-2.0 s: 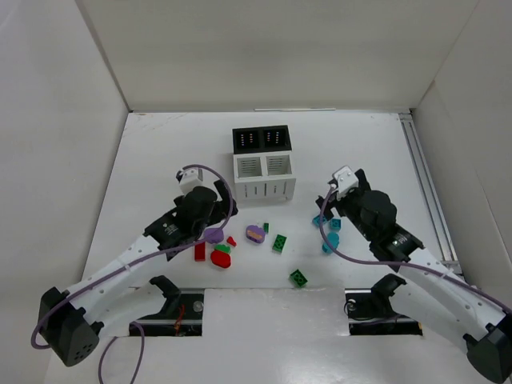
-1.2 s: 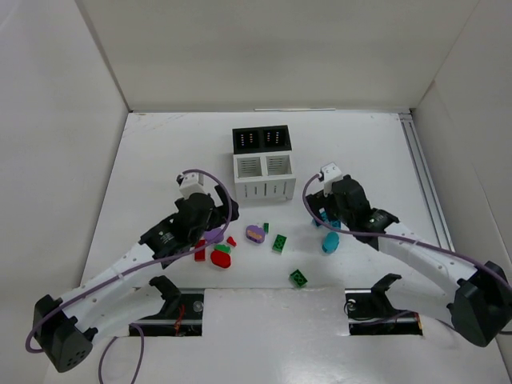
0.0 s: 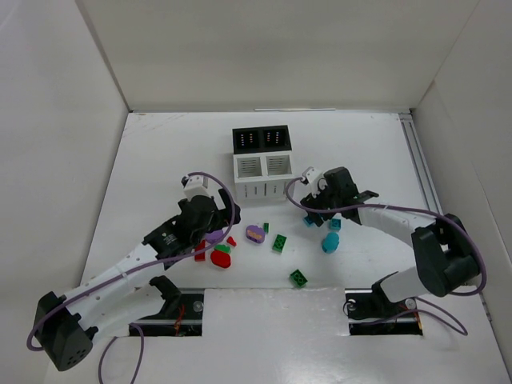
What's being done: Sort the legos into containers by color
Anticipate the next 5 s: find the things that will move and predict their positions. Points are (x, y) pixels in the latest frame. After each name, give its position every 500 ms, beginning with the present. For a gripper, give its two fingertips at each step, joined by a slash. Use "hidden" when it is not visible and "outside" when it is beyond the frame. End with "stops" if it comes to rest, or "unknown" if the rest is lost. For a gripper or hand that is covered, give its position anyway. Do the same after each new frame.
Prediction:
long teal brick: (313, 218) (312, 216) (314, 218) (313, 220) (309, 219) (302, 221) hidden hidden (294, 194) (274, 160) (276, 170)
robot's right gripper: (309, 217)/(322, 204) (309, 214)/(318, 206) (313, 213)/(318, 208) (314, 215)/(326, 204) (311, 218)/(318, 211) (309, 214)/(310, 213) (294, 229)/(300, 209) (297, 232)/(302, 209) (299, 208)/(302, 198) (273, 164)/(278, 152) (292, 178)/(308, 156)

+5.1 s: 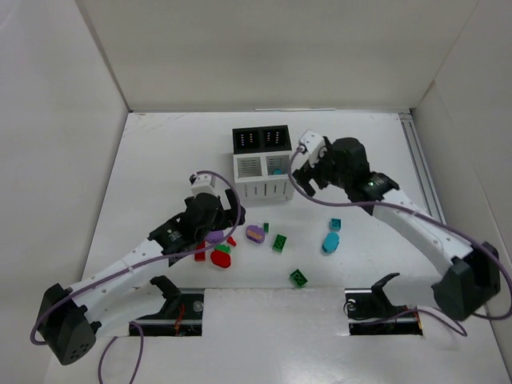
small square teal brick: (335, 224) (335, 224) hidden hidden hidden (275, 172) (275, 172) (275, 172) (275, 172) (275, 172) hidden
robot's left gripper: (217, 213)/(244, 209) (220, 214)/(246, 210) (220, 214)/(247, 210) (219, 212)/(246, 208) (222, 214)/(249, 211) (246, 224)/(272, 230) (304, 228)/(328, 245) (316, 234)/(339, 251) (324, 240)/(332, 246) (303, 188)/(313, 191) (272, 167)/(285, 169)
robot's right gripper: (297, 180)/(315, 159) (327, 221)/(351, 212) (332, 224)/(342, 221) (310, 190)/(318, 185) (279, 172)/(287, 165) (294, 167)/(316, 148) (369, 187)/(401, 180) (369, 191)/(401, 183) (371, 190)/(404, 183) (372, 192)/(405, 185) (365, 192)/(396, 182)

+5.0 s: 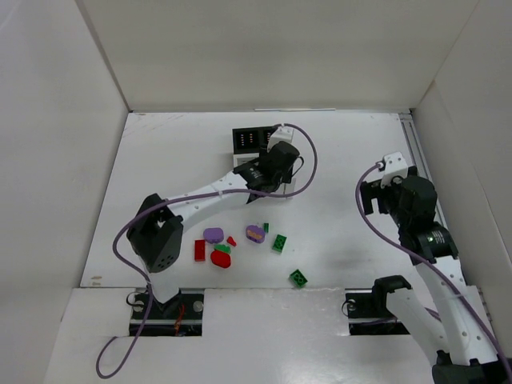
purple brick with orange print: (255, 234) (255, 234) (255, 234) hidden hidden hidden hidden hidden (250, 174) stops
robot's left gripper: (273, 167)/(284, 169) (257, 174)/(285, 178) (210, 216)/(237, 203) (191, 226)/(211, 205) (194, 230)/(215, 210) (198, 229)/(220, 211) (200, 223)/(223, 208) (201, 230)/(225, 215) (200, 235)/(225, 222) (204, 237)/(228, 225) (212, 228)/(220, 224)
robot's right gripper: (366, 192)/(397, 182) (349, 196)/(375, 179) (271, 237)/(275, 208) (249, 240)/(250, 214) (250, 236)/(251, 224) (244, 188)/(247, 175) (243, 169)/(245, 157) (244, 176)/(248, 153) (269, 186)/(277, 158) (296, 182)/(309, 156) (307, 181)/(322, 156)

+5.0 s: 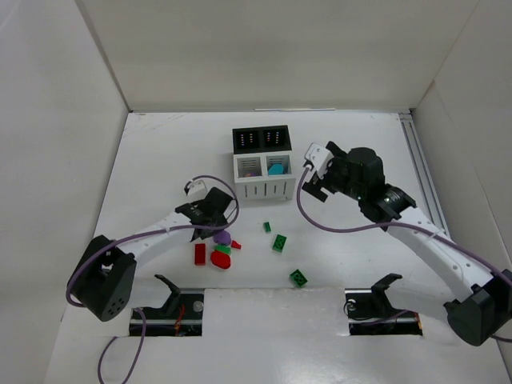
rounded purple brick: (222, 237) (222, 236) (223, 237) (229, 231) (238, 187) (243, 173) (242, 177) (242, 179) (242, 179) hidden hidden
tiny green brick: (267, 227) (267, 227) (267, 227) (267, 227) (267, 227) (267, 227) (267, 227) (267, 227) (267, 227) (266, 229) (262, 243)
robot's left gripper: (212, 228)/(220, 224) (211, 225)/(229, 215) (214, 235)/(230, 225) (221, 230)/(229, 224) (229, 175)/(237, 170) (230, 167)/(246, 159) (234, 161)/(252, 153) (235, 163)/(253, 155) (217, 163)/(237, 153) (237, 181)/(259, 172) (246, 166)/(267, 158)
robot's right gripper: (307, 181)/(322, 156) (315, 186)/(331, 162) (318, 187)/(335, 164) (320, 188)/(337, 164) (322, 186)/(340, 163) (320, 193)/(337, 169) (311, 204)/(326, 179) (313, 203)/(329, 178) (311, 203)/(327, 179) (310, 205)/(325, 180) (308, 207)/(323, 183)

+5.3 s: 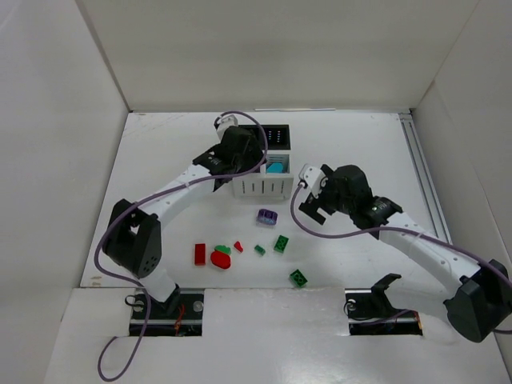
rounded purple brick: (267, 217) (270, 222) hidden hidden hidden (247, 169) stops
tiny green brick: (260, 250) (246, 267) stops
robot's left gripper: (243, 165)/(263, 157) (226, 180)/(249, 171) (211, 195)/(236, 184) (204, 202)/(229, 188) (206, 217)/(230, 204) (206, 226)/(231, 212) (207, 227)/(232, 214) (208, 230)/(232, 217) (207, 231)/(232, 218) (206, 228)/(231, 215) (201, 178)/(227, 165)
robot's right gripper: (306, 208)/(320, 184) (269, 237)/(275, 211) (266, 233)/(268, 224) (255, 190)/(257, 180) (247, 166)/(250, 152) (262, 178)/(270, 151) (276, 254)/(280, 228) (276, 252)/(283, 228) (281, 241)/(286, 227) (280, 182)/(288, 167) (301, 157)/(309, 143)

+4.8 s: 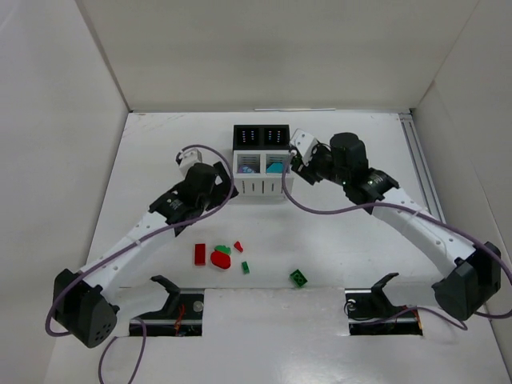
rectangular green brick: hidden (293, 142) (278, 137) hidden hidden hidden hidden hidden hidden hidden hidden
red strawberry brick with green top: (221, 257) (221, 257) (221, 257) (221, 257) (221, 257) (221, 257) (224, 259) (229, 253) (247, 207) (263, 191) (260, 183)
robot's left gripper: (207, 199)/(233, 187) (198, 174)/(223, 161) (195, 178)/(220, 164) (199, 210)/(224, 197) (212, 240)/(237, 231) (211, 253)/(237, 246) (212, 253)/(232, 248) (221, 249)/(234, 246) (234, 198)/(246, 191) (245, 182)/(255, 175) (242, 176)/(252, 168)
robot's right gripper: (295, 166)/(303, 152) (293, 151)/(301, 138) (280, 140)/(286, 127) (279, 147)/(290, 125) (295, 172)/(308, 149) (300, 190)/(312, 166) (302, 190)/(314, 166) (298, 199)/(310, 174) (271, 223)/(274, 193) (247, 206)/(253, 180) (247, 198)/(250, 188)

